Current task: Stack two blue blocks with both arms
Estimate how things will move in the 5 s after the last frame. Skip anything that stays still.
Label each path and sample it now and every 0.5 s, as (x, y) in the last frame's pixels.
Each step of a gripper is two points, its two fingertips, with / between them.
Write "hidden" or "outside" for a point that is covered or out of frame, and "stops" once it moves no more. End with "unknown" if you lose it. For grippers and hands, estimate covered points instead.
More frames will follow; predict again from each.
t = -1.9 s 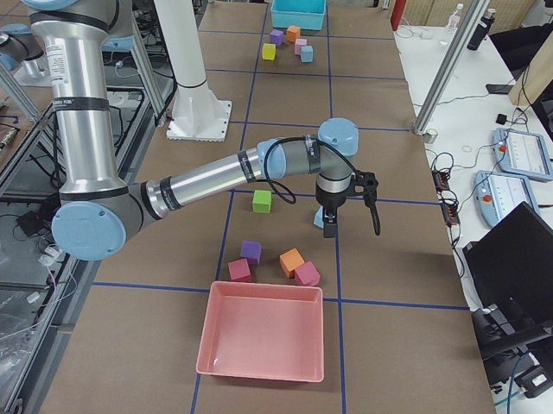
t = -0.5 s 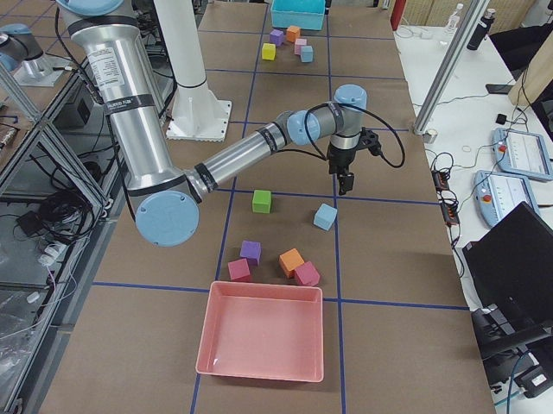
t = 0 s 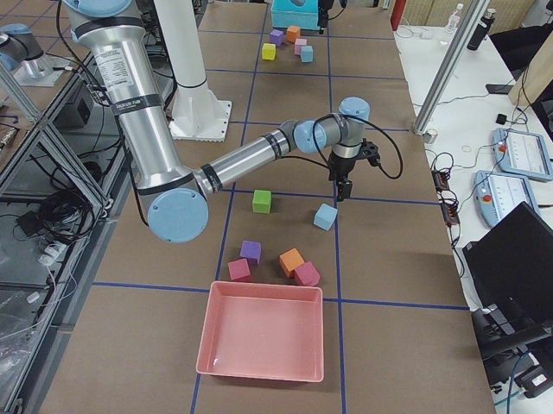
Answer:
light blue block: (325, 216) (325, 216) (325, 216) (325, 216) (325, 216) (325, 216) (325, 217) (324, 217) (324, 217) (325, 215) (326, 204)
robot's left gripper: (319, 24)/(321, 32) (313, 34)/(315, 42) (309, 40)/(313, 47) stops
robot's right gripper: (332, 180)/(339, 199) (331, 189)/(336, 209) (332, 192)/(337, 211) (332, 193)/(337, 212) (331, 196)/(334, 215) (333, 200)/(335, 219) (332, 202)/(334, 221) (329, 205)/(331, 223) (326, 206)/(326, 225) (326, 211)/(326, 226) (329, 204)/(329, 216)

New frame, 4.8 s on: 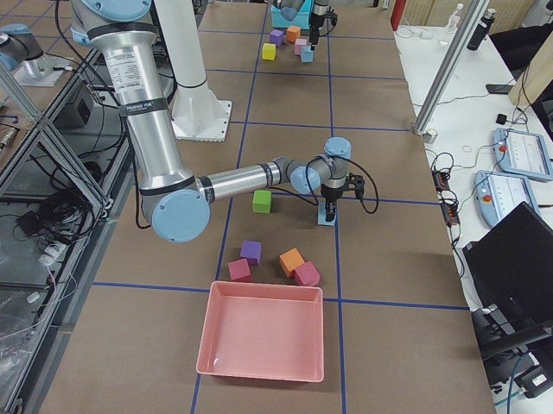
light blue block: (327, 213) (326, 182) (324, 154) (318, 141) (312, 128) (308, 121) stops
light blue block: (307, 53) (307, 53) (307, 53) (307, 53) (307, 53) hidden hidden (321, 51) hidden hidden (314, 95)
robot's left gripper: (310, 40)/(311, 48) (310, 39)/(310, 48) (311, 40)/(312, 49) (310, 42)/(312, 51) (308, 46)/(309, 54) (307, 49)/(308, 55) (312, 46)/(313, 52) (319, 44)/(321, 50) (318, 52)/(321, 58) (316, 67)/(317, 73) (315, 89)/(315, 96)
robot's right gripper: (328, 207)/(328, 220) (333, 183)/(334, 194) (326, 149)/(326, 160) (316, 131)/(316, 141) (312, 120)/(312, 129) (310, 115)/(310, 124) (309, 117)/(309, 125) (309, 115)/(309, 123) (312, 110)/(312, 122) (332, 111)/(333, 125) (342, 122)/(345, 136)

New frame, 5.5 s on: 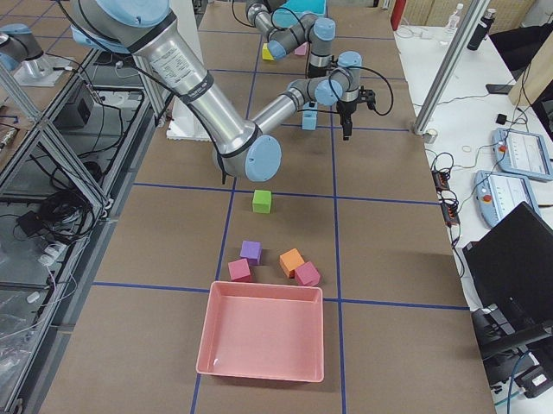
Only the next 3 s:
robot's left gripper: (311, 100)/(311, 107) (311, 102)/(311, 109) (312, 99)/(311, 108) (316, 81)/(316, 92) (327, 35)/(325, 43) (328, 2)/(324, 10) outside/(309, 4)
robot's right gripper: (343, 125)/(346, 139) (342, 126)/(345, 141) (341, 129)/(344, 143) (342, 129)/(345, 144) (356, 149)/(357, 169) (341, 192)/(339, 217) (308, 224)/(304, 251)

